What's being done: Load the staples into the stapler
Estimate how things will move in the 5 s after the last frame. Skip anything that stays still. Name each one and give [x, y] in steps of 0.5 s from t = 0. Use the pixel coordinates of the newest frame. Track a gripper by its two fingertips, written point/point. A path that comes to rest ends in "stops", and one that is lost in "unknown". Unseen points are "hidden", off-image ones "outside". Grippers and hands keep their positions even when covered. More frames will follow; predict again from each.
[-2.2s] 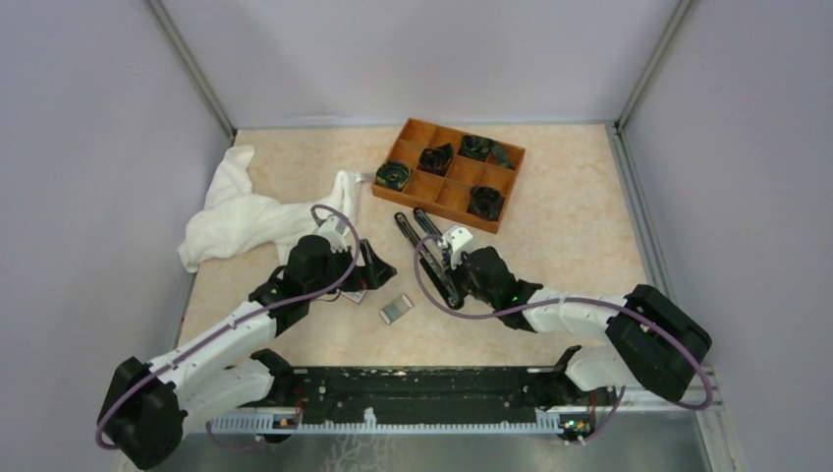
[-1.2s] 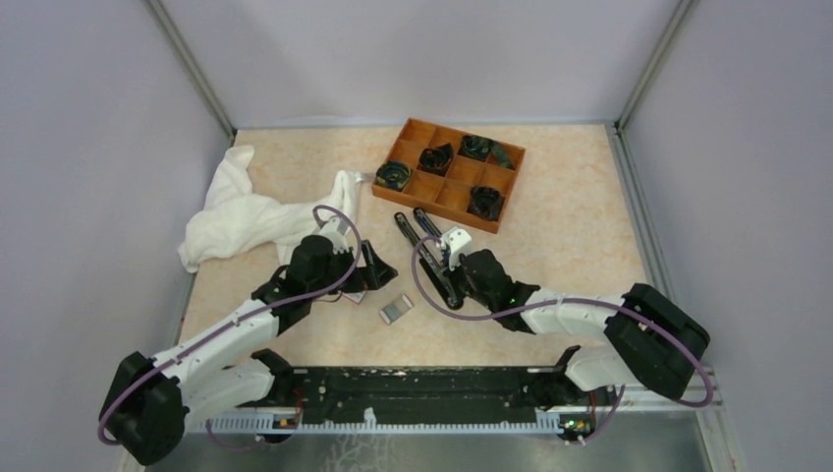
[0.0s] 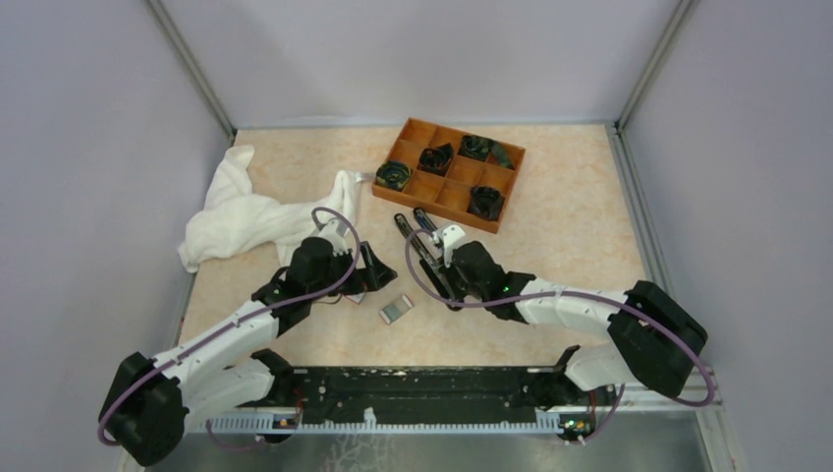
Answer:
robot's left gripper: [369, 277]/[395, 273] [368, 275]/[394, 271] [368, 275]/[394, 271] [366, 277]/[392, 272] [359, 291]/[385, 282] [357, 305]/[382, 294] [359, 314]/[384, 302] [366, 314]/[388, 302] [366, 314]/[388, 302] [363, 315]/[384, 302] [360, 315]/[381, 301]
robot's right gripper: [444, 278]/[447, 276] [443, 278]/[447, 276] [445, 283]/[454, 277] [437, 283]/[451, 273] [403, 294]/[415, 283] [397, 303]/[413, 289] [396, 310]/[412, 295] [398, 306]/[411, 294] [401, 304]/[411, 294] [392, 299]/[401, 290] [393, 309]/[400, 302]

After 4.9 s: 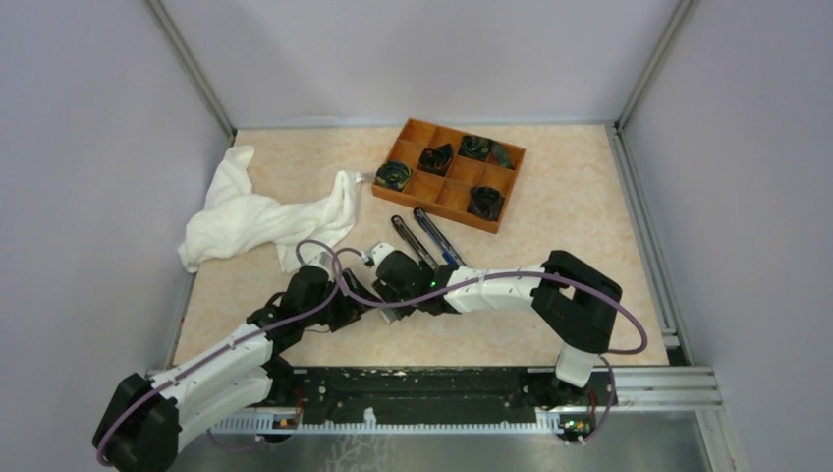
robot's right gripper: [391, 307]/[398, 300] [390, 307]/[396, 301] [393, 308]/[398, 303] [394, 307]/[397, 304] [396, 288]/[399, 285] [446, 272]/[449, 270] [467, 268]/[470, 266] [469, 267]/[472, 265] [468, 268]/[471, 266] stops

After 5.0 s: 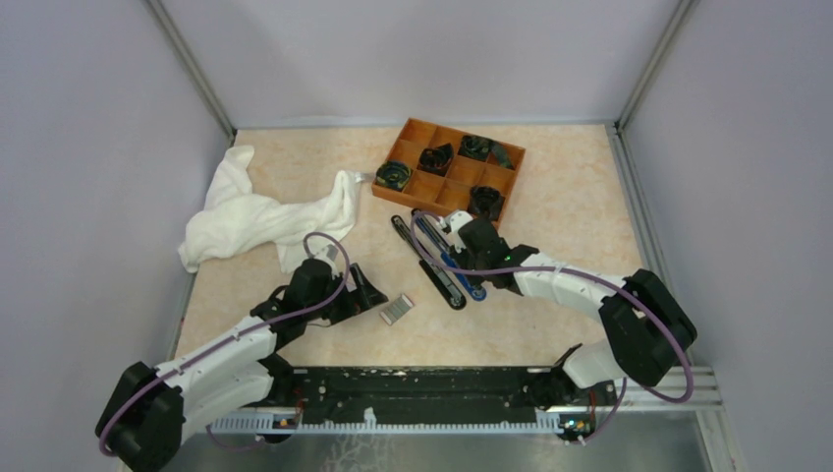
robot's right gripper: [465, 273]/[469, 269] [464, 272]/[474, 266] [463, 266]/[475, 260] [462, 264]/[475, 258] [469, 269]/[483, 263] [472, 274]/[485, 268] [420, 285]/[429, 278] [402, 300]/[406, 297] [400, 303]/[403, 301] [402, 302]/[402, 302] [397, 291]/[398, 290]

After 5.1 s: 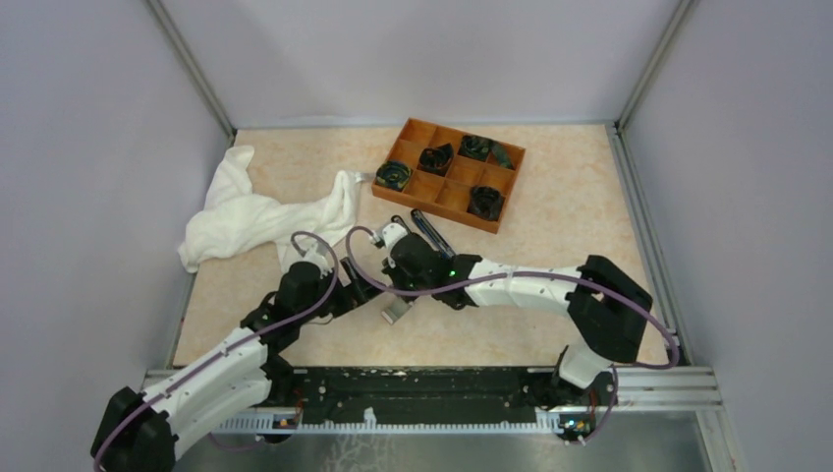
silver staple strip: [394, 295] [411, 260] [407, 248] [401, 247] [396, 251] [395, 253] [393, 254] [391, 255] [391, 256] [396, 262] [401, 268]
robot's left gripper: [364, 298]/[385, 286] [371, 270]/[387, 266] [383, 257]/[391, 261] [396, 257]/[397, 262] [397, 257]/[396, 261] [397, 258]/[397, 261] [398, 259]/[397, 261] [395, 262]/[395, 264] [390, 251]/[391, 253] [393, 259]/[395, 262] [399, 269]/[400, 273]
robot's right gripper: [396, 285]/[396, 285] [411, 256]/[411, 256] [410, 244]/[410, 243] [400, 244]/[400, 244] [397, 248]/[397, 247] [396, 249]/[396, 249] [394, 251]/[394, 251] [396, 257]/[397, 256] [408, 260]/[411, 251] [412, 274]/[415, 249] [402, 275]/[400, 254]

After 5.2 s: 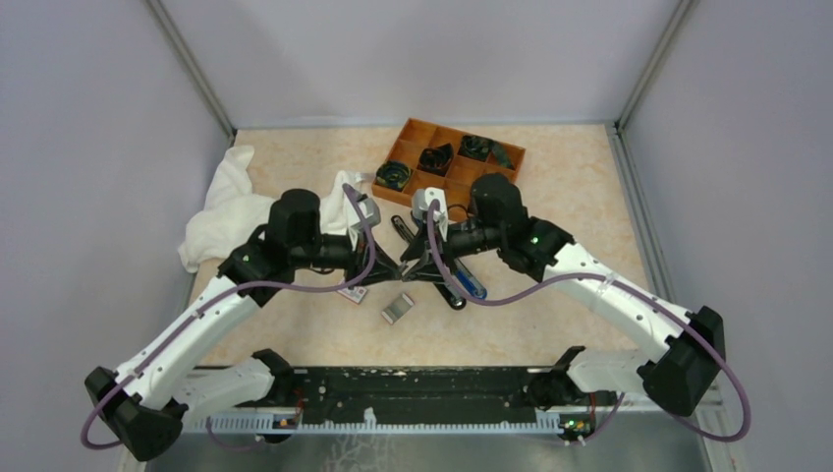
robot's left gripper: [400, 271]/[401, 275] [402, 274]/[402, 278] [401, 273]/[403, 281] [381, 261]/[399, 280] [368, 269]/[395, 277] stops
robot's right gripper: [400, 277]/[399, 261] [402, 276]/[401, 268] [404, 273]/[404, 269] [426, 268]/[427, 264] [448, 259]/[451, 257] [460, 259]/[463, 257] [465, 267]/[468, 265] stops

